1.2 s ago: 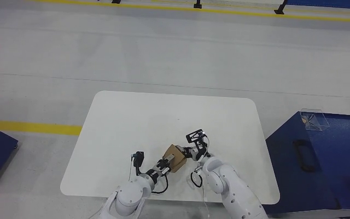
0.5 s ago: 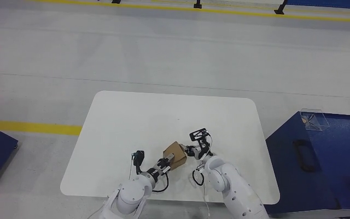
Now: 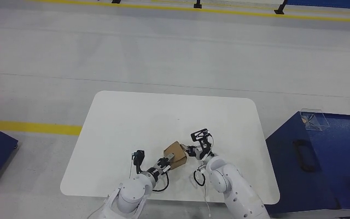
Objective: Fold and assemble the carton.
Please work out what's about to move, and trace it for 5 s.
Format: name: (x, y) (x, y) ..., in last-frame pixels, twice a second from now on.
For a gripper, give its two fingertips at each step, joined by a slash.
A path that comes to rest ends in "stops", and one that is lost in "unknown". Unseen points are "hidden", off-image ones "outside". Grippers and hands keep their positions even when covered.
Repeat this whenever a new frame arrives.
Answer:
robot's left gripper: (166, 164)/(173, 153) (169, 162)/(174, 152) (169, 162)/(174, 152) (169, 163)/(174, 153) (168, 163)/(174, 154) (160, 154)/(170, 142) (147, 141)/(165, 137) (156, 148)/(181, 168) (157, 149)/(179, 168) (162, 149)/(174, 158) (161, 145)/(169, 142)
robot's right gripper: (180, 146)/(204, 136) (183, 143)/(208, 134) (181, 145)/(205, 135) (182, 143)/(206, 135) (180, 147)/(204, 138) (184, 143)/(209, 135) (179, 143)/(202, 134) (169, 142)/(189, 129) (180, 139)/(200, 129) (180, 139)/(200, 129) (197, 133)/(219, 128)

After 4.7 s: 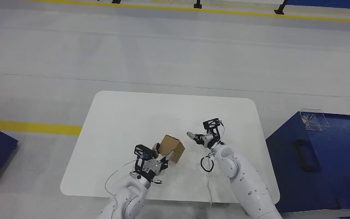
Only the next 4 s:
brown cardboard carton: (172, 149) (176, 152) stops
robot's left gripper: (161, 145)/(173, 151) (165, 150)/(172, 145) (152, 151)/(167, 142) (168, 144)/(189, 150) (180, 150)/(180, 150) (179, 151)/(179, 151) (178, 152)/(178, 152) (173, 141)/(175, 141) (162, 140)/(184, 150)
robot's right gripper: (187, 133)/(208, 127) (195, 134)/(217, 129) stops

